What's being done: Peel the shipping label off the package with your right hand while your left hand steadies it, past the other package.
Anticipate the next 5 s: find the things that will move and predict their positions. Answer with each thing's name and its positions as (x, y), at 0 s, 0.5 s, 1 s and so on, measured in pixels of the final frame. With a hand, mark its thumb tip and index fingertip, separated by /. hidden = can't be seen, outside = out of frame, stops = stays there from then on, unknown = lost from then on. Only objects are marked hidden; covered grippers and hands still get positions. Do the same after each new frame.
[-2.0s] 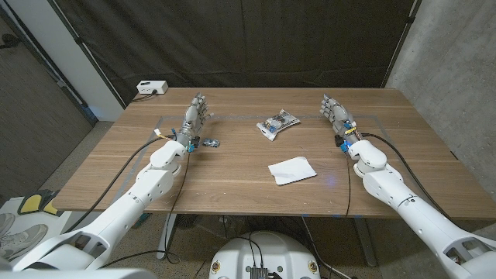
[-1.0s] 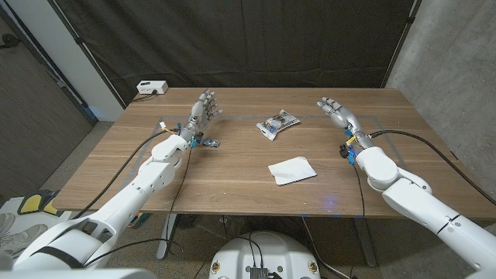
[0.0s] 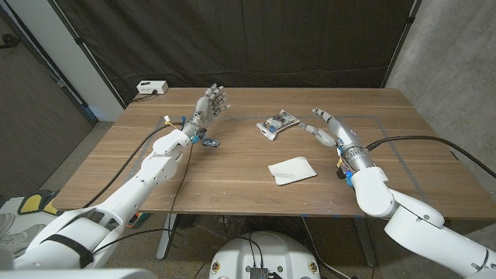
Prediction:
left robot hand: (215, 84)/(222, 87) (217, 84)/(225, 86) (219, 83)/(226, 85) (219, 83)/(227, 85) (221, 82)/(229, 85) (222, 81)/(229, 84) (222, 80)/(230, 83) (223, 79)/(231, 83) stops
right robot hand: (299, 125)/(313, 110) (292, 135)/(307, 115) (282, 145)/(298, 122) (279, 156)/(297, 130) (279, 162)/(296, 139) (277, 168)/(293, 146) (277, 172)/(294, 150) (279, 177)/(295, 157) (281, 182)/(294, 162) (277, 185)/(289, 166) (276, 185)/(285, 170)

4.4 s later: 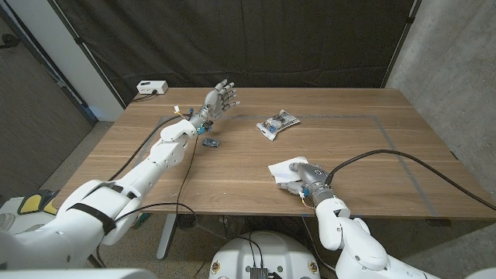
flat white paper packet: (291, 170) (290, 170) (286, 171) (284, 175) (283, 173) (282, 171) (285, 170) (288, 168) (292, 156) (293, 137) (295, 127)
left robot hand: (226, 80)/(233, 83) (227, 79)/(235, 83) (226, 78)/(234, 82) (226, 78)/(233, 82) (226, 78)/(234, 82) (227, 78)/(235, 81) (227, 76)/(235, 80) (226, 75)/(236, 79) (236, 78)/(242, 80) (248, 80)/(256, 84) (255, 84)/(264, 86)
right robot hand: (277, 185)/(290, 166) (277, 186)/(286, 169) (275, 183)/(282, 174) (280, 181)/(280, 177) (267, 177)/(279, 170) (270, 184)/(278, 166) (278, 180)/(284, 167) (281, 175)/(286, 167) (285, 164)/(285, 159) (290, 146)/(286, 142) (291, 137)/(286, 133)

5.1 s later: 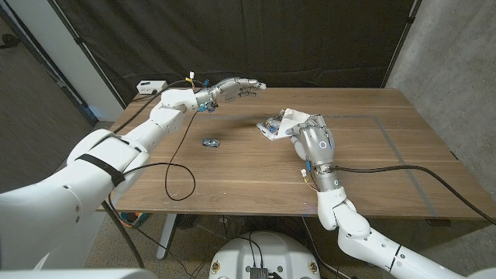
flat white paper packet: (295, 126) (296, 123) (297, 121) (297, 121) (297, 121) (296, 120) (296, 119) (297, 119) (298, 117) (300, 115) (301, 114)
left robot hand: (257, 84)/(266, 87) (266, 92)/(270, 86) (271, 95)/(275, 85) (276, 98)/(281, 87) (280, 100)/(285, 89) (282, 103)/(288, 92) (285, 104)/(290, 94) (287, 105)/(292, 96) (289, 104)/(294, 96) (290, 102)/(295, 96) (289, 96)/(294, 93)
right robot hand: (291, 136)/(286, 132) (292, 132)/(287, 129) (293, 131)/(288, 127) (293, 130)/(288, 126) (293, 130)/(288, 126) (293, 130)/(287, 126) (293, 129)/(286, 125) (292, 128)/(286, 124) (294, 126)/(288, 122) (296, 125)/(290, 120) (297, 124)/(292, 119)

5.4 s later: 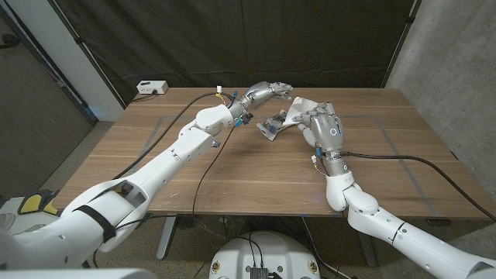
flat white paper packet: (302, 114) (302, 114) (302, 113) (301, 113) (301, 113) (301, 113) (302, 113) (303, 112) (303, 112) (299, 109) (295, 105)
left robot hand: (288, 91)/(292, 88) (290, 91)/(294, 88) (294, 95)/(294, 88) (295, 97)/(295, 89) (297, 96)/(298, 89) (297, 97)/(298, 90) (295, 98)/(296, 91) (296, 99)/(296, 92) (302, 98)/(303, 91) (306, 97)/(308, 92) (304, 94)/(307, 90)
right robot hand: (298, 124)/(293, 119) (298, 124)/(292, 119) (298, 124)/(292, 119) (297, 123)/(291, 118) (297, 124)/(291, 118) (297, 124)/(291, 119) (298, 123)/(292, 119) (298, 123)/(293, 119) (297, 122)/(293, 115) (292, 120)/(296, 108) (292, 114)/(305, 103)

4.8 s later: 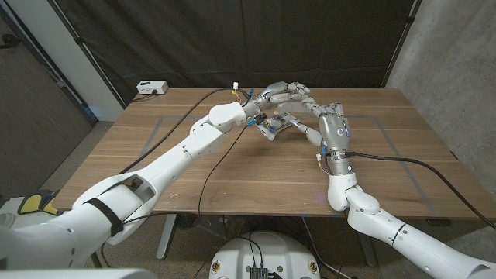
flat white paper packet: (294, 106) (298, 103) (301, 101) (303, 101) (308, 103) stops
left robot hand: (306, 96)/(309, 92) (302, 91)/(303, 86) (300, 87)/(300, 82) (301, 86)/(301, 81) (306, 88)/(307, 83) (308, 91)/(312, 85) (309, 91)/(314, 86) (309, 92)/(314, 87) (309, 91)/(313, 86) (307, 89)/(311, 85) (306, 87)/(311, 83)
right robot hand: (285, 116)/(301, 101) (302, 111)/(310, 107) (315, 106)/(317, 108) (322, 99)/(324, 102) (319, 94)/(318, 100) (316, 91)/(314, 99) (317, 90)/(315, 98) (317, 91)/(315, 98) (313, 90)/(313, 96) stops

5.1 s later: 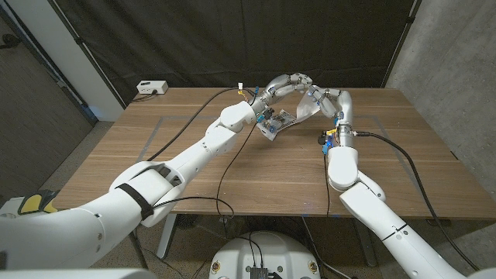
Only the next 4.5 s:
flat white paper packet: (309, 105) (309, 103) (308, 101) (309, 101) (309, 101) (310, 100) (312, 101) (316, 100) (319, 97) (319, 95)
robot's left hand: (310, 88) (311, 85) (310, 87) (311, 87) (311, 88) (313, 89) (314, 86) (314, 87) (311, 83) (306, 77)

